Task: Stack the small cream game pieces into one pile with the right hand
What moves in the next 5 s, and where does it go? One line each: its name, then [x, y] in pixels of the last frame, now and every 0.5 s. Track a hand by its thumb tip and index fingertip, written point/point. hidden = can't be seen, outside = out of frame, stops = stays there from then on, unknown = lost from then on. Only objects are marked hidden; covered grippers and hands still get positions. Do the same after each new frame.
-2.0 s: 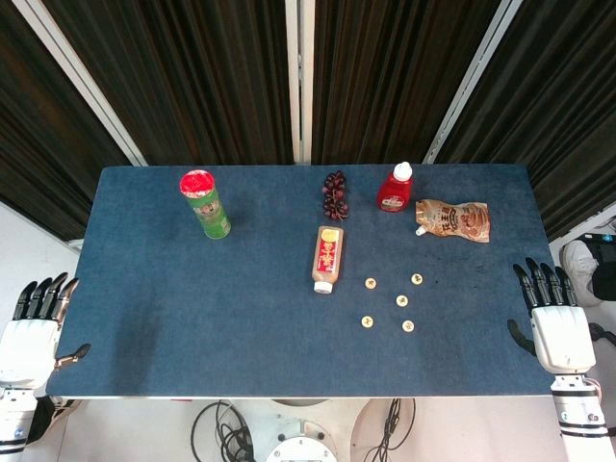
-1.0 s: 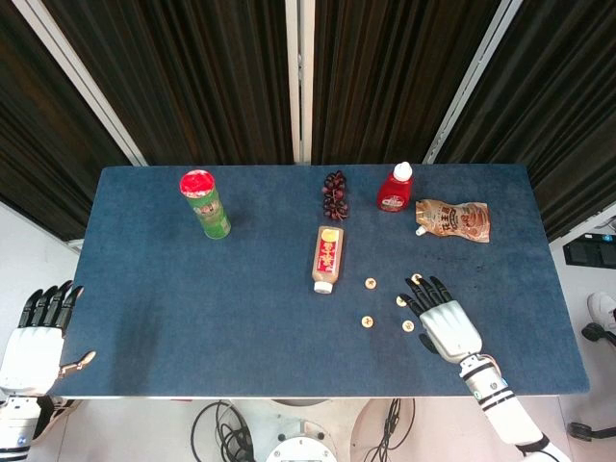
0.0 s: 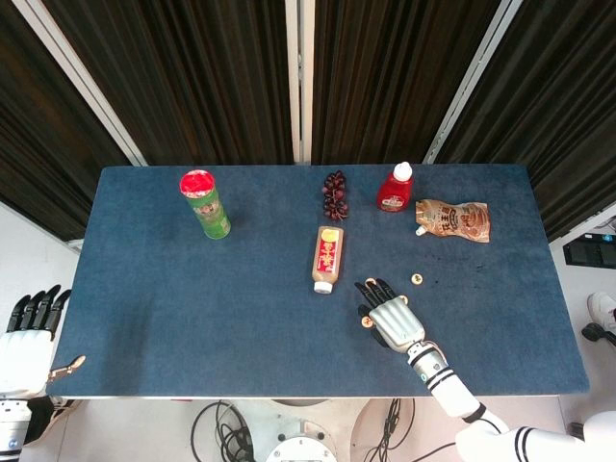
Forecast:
cream round game piece: [367, 321] [374, 318] [392, 315] [409, 322] [409, 325] [409, 326] [409, 326] [409, 326] [409, 326] hidden hidden
right robot hand: [372, 328]/[362, 315] [377, 324]/[369, 312] [396, 321]/[388, 308] [413, 328]/[405, 315] [414, 331]/[405, 318] [414, 332]/[404, 318] [415, 331]/[400, 308] [405, 302]/[391, 277] [384, 292]/[373, 269] [376, 289]/[367, 271] [375, 288]/[367, 273]

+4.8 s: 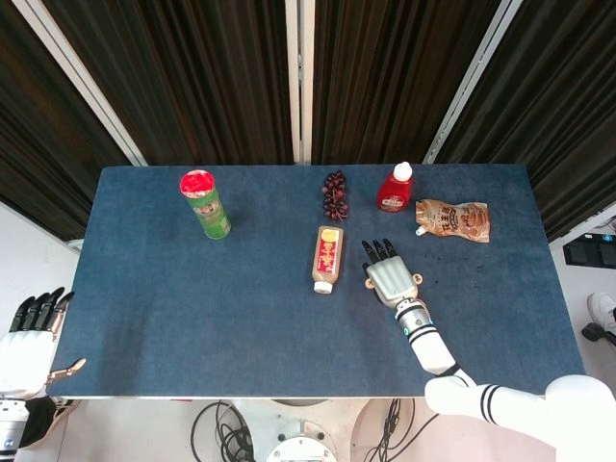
cream round game piece: [371, 283] [371, 281] [393, 291] [414, 313] [416, 323] [413, 325] stops
right robot hand: [374, 289]/[367, 273] [375, 287]/[368, 273] [397, 297]/[390, 284] [417, 319]/[410, 306] [420, 330]/[412, 316] [417, 331]/[409, 318] [415, 332]/[407, 319] [416, 331]/[405, 318] [420, 324]/[408, 303] [421, 306]/[409, 283] [416, 307]/[402, 280]

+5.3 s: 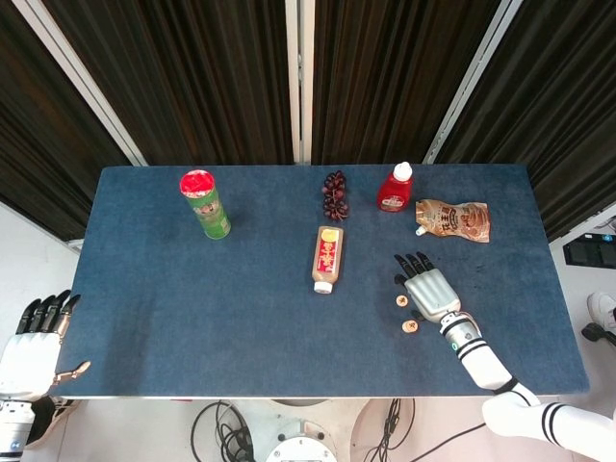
cream round game piece: [401, 300] [401, 300] [400, 299] [401, 295] [411, 303] [418, 321] [415, 323] stops
right robot hand: [413, 312]/[397, 281] [406, 307]/[391, 278] [403, 305]/[394, 288] [404, 301]/[398, 289] [415, 309]/[408, 295] [421, 327]/[413, 313] [419, 330]/[410, 316] [418, 330]/[410, 316] [418, 331]/[409, 317] [417, 331]/[405, 315] [415, 333]/[398, 310]

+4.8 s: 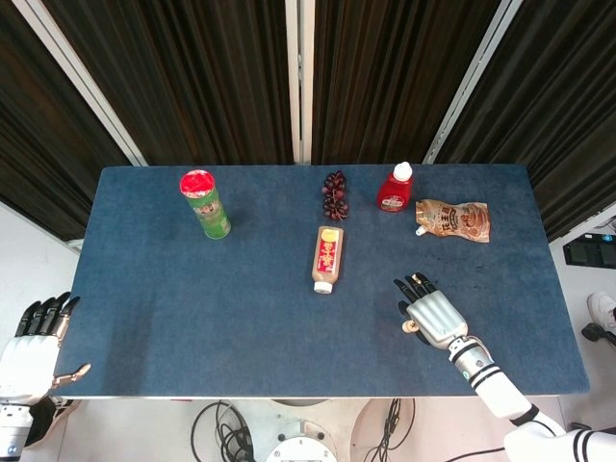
cream round game piece: [417, 279] [417, 279] [417, 279] [417, 279] [417, 279] [417, 279] [418, 280] [416, 282] [413, 307] [413, 321] [415, 322]
right robot hand: [417, 331]/[402, 312] [412, 335]/[393, 308] [410, 334]/[391, 306] [426, 309]/[411, 277] [426, 294]/[416, 262] [419, 286]/[413, 268] [420, 287]/[415, 272] [419, 289]/[414, 274] [417, 314]/[409, 299] [418, 328]/[408, 314] [419, 329]/[409, 316]

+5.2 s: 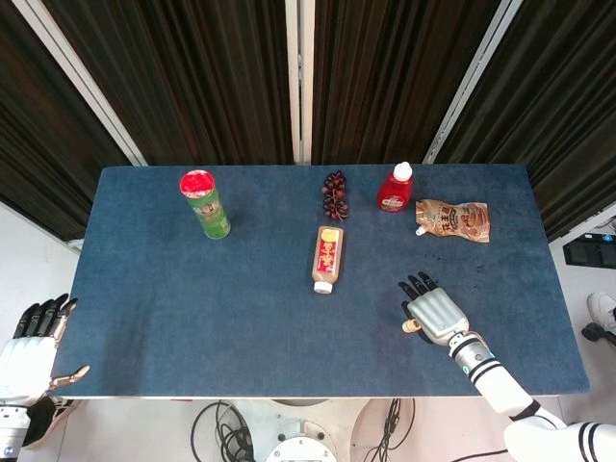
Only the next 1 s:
right robot hand: [419, 329]/[409, 316] [418, 330]/[406, 315] [467, 318]/[458, 267]

